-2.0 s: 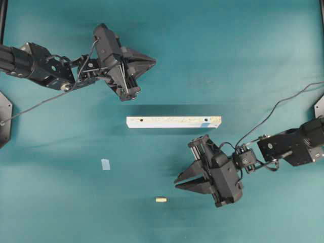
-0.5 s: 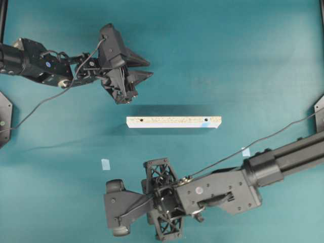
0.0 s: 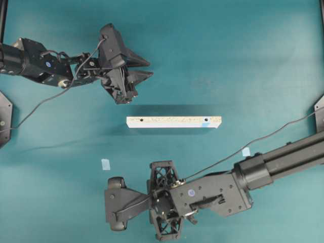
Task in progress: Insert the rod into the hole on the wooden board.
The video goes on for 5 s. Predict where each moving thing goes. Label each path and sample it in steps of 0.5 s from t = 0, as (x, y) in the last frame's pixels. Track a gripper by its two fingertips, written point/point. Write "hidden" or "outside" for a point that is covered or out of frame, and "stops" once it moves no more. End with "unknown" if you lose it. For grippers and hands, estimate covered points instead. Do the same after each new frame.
small wooden rod: hidden hidden hidden hidden hidden hidden hidden hidden hidden (173, 144) (180, 130)
robot's left gripper: (149, 63)/(154, 77) (147, 65)/(152, 78) (148, 65)/(152, 79) (148, 65)/(152, 79) (148, 65)/(152, 79) (146, 67)/(151, 80) (146, 67)/(150, 81) (144, 69)/(149, 82) (144, 68)/(149, 82) (144, 69)/(150, 87) (138, 81)/(143, 106)
robot's right gripper: (149, 210)/(150, 194) (148, 209)/(149, 194) (148, 207)/(148, 191) (147, 207)/(148, 192) (148, 206)/(148, 193) (148, 201)/(148, 197) (146, 201)/(146, 197) (141, 192)/(141, 188) (154, 167)/(154, 162) (166, 148)/(166, 144) (180, 131)/(180, 126)

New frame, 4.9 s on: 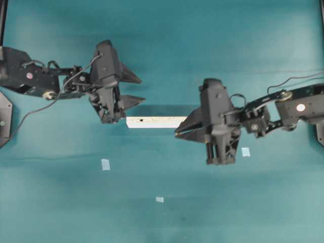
small wooden rod: (178, 134) (187, 120) (189, 104) (202, 101) (204, 101) (204, 102) (204, 102) (204, 102) (204, 103) (204, 106) (203, 110)
robot's left gripper: (140, 79)/(145, 103) (137, 90)/(140, 117) (137, 91)/(140, 121) (138, 98)/(139, 129) (139, 104)/(140, 134) (142, 106)/(143, 135) (141, 112)/(141, 130) (139, 115)/(140, 128) stops
robot's right gripper: (175, 136)/(175, 132) (185, 122)/(185, 118) (191, 105)/(190, 101) (208, 101)/(208, 97) (207, 103)/(208, 99) (207, 103)/(207, 99) (207, 103)/(207, 99) (207, 104)/(207, 100) (207, 104)/(207, 100) (206, 108)/(206, 105) (205, 112)/(205, 108)

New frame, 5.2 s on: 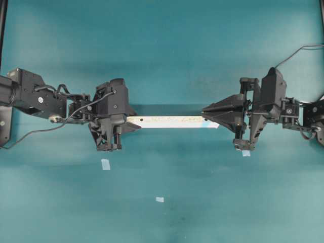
small wooden rod: (203, 112) (201, 114) (201, 115) (204, 115) (206, 116) (206, 117) stops
robot's right gripper: (205, 114)/(205, 110) (202, 115)/(203, 112) (202, 117)/(203, 114) (207, 118)/(207, 114) (209, 119)/(210, 115) (209, 119)/(210, 116) (210, 122)/(211, 119) (211, 124)/(212, 120) (210, 123)/(211, 120) (209, 136)/(213, 109) (213, 127)/(217, 99)

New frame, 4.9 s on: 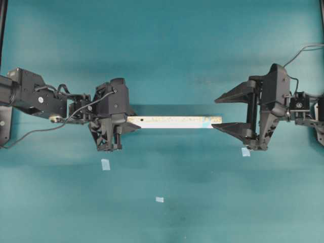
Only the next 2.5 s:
robot's left gripper: (139, 117)/(139, 127) (138, 108)/(139, 136) (138, 107)/(139, 135) (134, 96)/(136, 126) (123, 90)/(125, 120) (117, 85)/(119, 115)
robot's right gripper: (212, 129)/(216, 100) (214, 125)/(218, 97) (214, 125)/(219, 96) (218, 123)/(222, 95) (236, 119)/(239, 90) (240, 117)/(242, 89)

